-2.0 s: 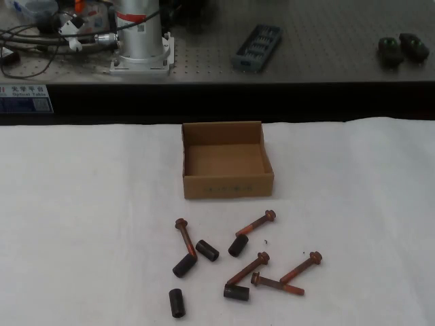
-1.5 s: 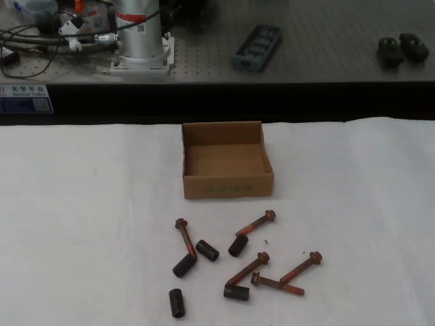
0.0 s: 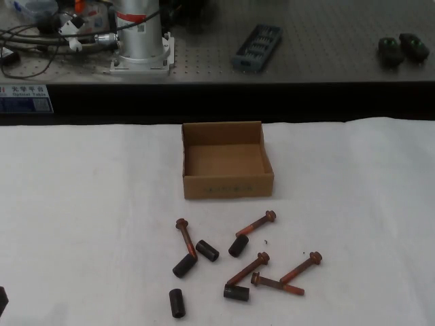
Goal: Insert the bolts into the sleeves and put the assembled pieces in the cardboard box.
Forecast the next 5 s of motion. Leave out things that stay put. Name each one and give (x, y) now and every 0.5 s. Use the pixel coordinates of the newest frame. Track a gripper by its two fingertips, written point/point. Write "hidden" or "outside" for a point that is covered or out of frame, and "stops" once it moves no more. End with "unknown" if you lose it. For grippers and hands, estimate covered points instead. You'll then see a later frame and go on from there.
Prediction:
robot's left gripper: outside (12, 269)/(13, 269) (130, 237)/(131, 237) (181, 243)/(182, 243) (184, 257)/(199, 254) (175, 282)/(200, 276) (195, 271)/(219, 265) (181, 281)/(206, 276) (191, 289)/(216, 288) (187, 296)/(201, 298) (185, 293)/(198, 295)
robot's right gripper: outside (399, 178)/(400, 178) (397, 193)/(399, 193) (397, 193)/(399, 193) (398, 200)/(399, 200) (398, 202)/(400, 203) (398, 206)/(400, 206) stops

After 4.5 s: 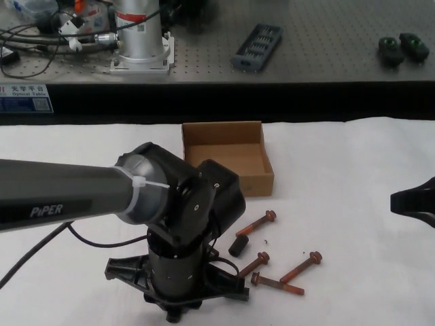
black cylindrical sleeve: (175, 308) (172, 301) hidden hidden (107, 194) (107, 199) (107, 199) (107, 199) (131, 212) (193, 219) (242, 228)
copper flange bolt: (301, 268) (301, 268) (301, 268) (301, 268) (301, 268) (301, 268) (301, 268) (307, 270) (313, 185) (328, 110) (342, 136)
robot's left gripper: (187, 296)/(201, 298) (185, 293)/(198, 295) (181, 214)/(195, 216) (143, 216)/(157, 218) (99, 167)/(114, 171) (98, 176)/(113, 180) (98, 176)/(113, 180) (98, 176)/(113, 180) (112, 185)/(127, 190) (178, 192)/(191, 201) (238, 193)/(248, 206)
robot's right gripper: (398, 207)/(400, 207) (398, 208)/(400, 208) (387, 208)/(388, 208) (326, 223)/(328, 224) (307, 243)/(309, 244) (294, 263)/(318, 275) (289, 268)/(309, 279) (305, 273)/(309, 275) (310, 189)/(314, 189) (307, 84)/(311, 83) (363, 113)/(367, 110)

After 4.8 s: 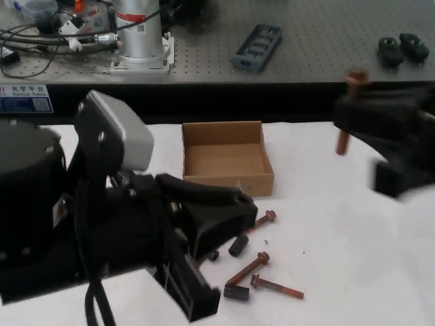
black cylindrical sleeve: (241, 207) (243, 259) (253, 297) (281, 283) (293, 286) (295, 285) (296, 282) (296, 280) (251, 206) (205, 133) (197, 96)
copper flange bolt: (351, 110) (329, 174) (311, 230) (311, 242) (312, 244) (309, 250) (304, 258) (299, 266) (252, 201) (206, 135) (196, 102)
robot's left gripper: (226, 172)/(237, 183) (220, 257)/(228, 270) (237, 290)/(244, 307) (277, 269)/(285, 287) (287, 276)/(292, 298) (289, 272)/(294, 296) (288, 268)/(293, 291) (287, 264)/(292, 286) (260, 200)/(271, 215) (230, 142)/(243, 149) (175, 66)/(186, 66)
robot's right gripper: (347, 92)/(351, 90) (322, 207)/(324, 202) (302, 232)/(302, 226) (302, 239)/(302, 233) (303, 241)/(302, 234) (301, 242)/(301, 236) (300, 256)/(300, 250) (298, 259)/(304, 217) (316, 230)/(324, 193) (331, 209)/(332, 207) (337, 209)/(338, 208)

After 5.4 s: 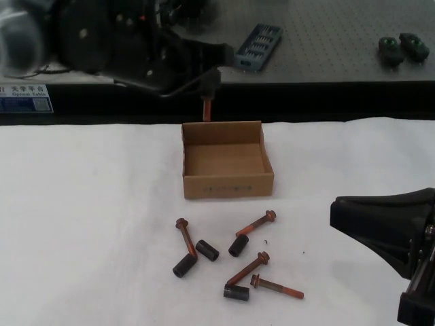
black cylindrical sleeve: (209, 86) (214, 104) (204, 153) (201, 159) (203, 162) (211, 167) (226, 170) (236, 172) (241, 173) stops
copper flange bolt: (209, 93) (213, 111) (203, 158) (201, 163) (203, 166) (210, 172) (224, 174) (233, 176) (238, 177) stops
robot's left gripper: (207, 68)/(217, 66) (217, 86)/(227, 83) (210, 143)/(219, 141) (207, 148)/(215, 146) (207, 148)/(215, 146) (205, 147)/(219, 144) (208, 107)/(222, 105) (188, 164)/(200, 169) (191, 260)/(202, 267) (192, 251)/(203, 258) (190, 256)/(200, 265)
robot's right gripper: (337, 209)/(338, 208) (337, 210)/(338, 208) (338, 231)/(340, 230) stops

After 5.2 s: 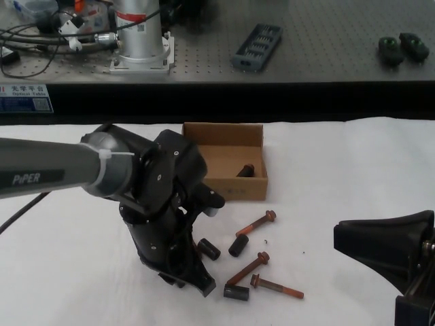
black cylindrical sleeve: hidden hidden hidden hidden hidden hidden (195, 105) (160, 119) (141, 146) (135, 178) (151, 206)
copper flange bolt: (276, 287) (276, 287) (276, 287) (276, 287) (276, 287) (276, 287) (276, 287) (276, 287) (276, 287) (278, 283) (279, 275)
robot's left gripper: (186, 264)/(196, 273) (188, 260)/(198, 269) (188, 250)/(202, 266) (193, 241)/(205, 255) (194, 251)/(201, 260) (206, 187)/(215, 193) (205, 115)/(215, 121) (165, 83)/(176, 91) (123, 127)/(134, 137) (126, 141)/(136, 151) (130, 179)/(139, 191)
robot's right gripper: (340, 233)/(342, 232) (340, 233)/(342, 232) (340, 233)/(342, 232) (340, 233)/(342, 232) (340, 234)/(342, 233) (341, 242)/(343, 241) (300, 297)/(304, 291) (281, 292)/(291, 275) (271, 296)/(279, 276) (269, 289)/(271, 286) (267, 265)/(269, 262)

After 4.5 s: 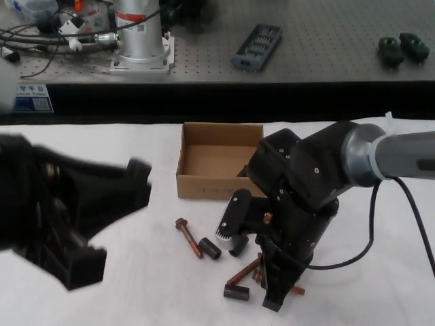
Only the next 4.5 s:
black cylindrical sleeve: (135, 178) (151, 206) (187, 230) (224, 254) (260, 278) (264, 251) (265, 247) (265, 248) (265, 250) (268, 255)
copper flange bolt: (278, 283) (279, 275) (285, 245) (292, 214) (298, 183) (294, 183) (291, 183) (287, 188) (285, 193) (284, 193)
robot's left gripper: (126, 141)/(136, 151) (130, 179)/(139, 191) (167, 245)/(173, 258) (181, 268)/(185, 285) (248, 279)/(251, 297) (251, 248)/(253, 266) (251, 247)/(253, 265) (251, 250)/(254, 268) (251, 248)/(253, 266) (252, 257)/(254, 276)
robot's right gripper: (269, 289)/(271, 286) (267, 265)/(269, 262) (270, 210)/(274, 208) (273, 141)/(275, 139) (287, 162)/(289, 159) (298, 175)/(300, 172) (281, 158)/(282, 154) (280, 164)/(281, 160) (274, 181)/(275, 177) (279, 166)/(279, 162)

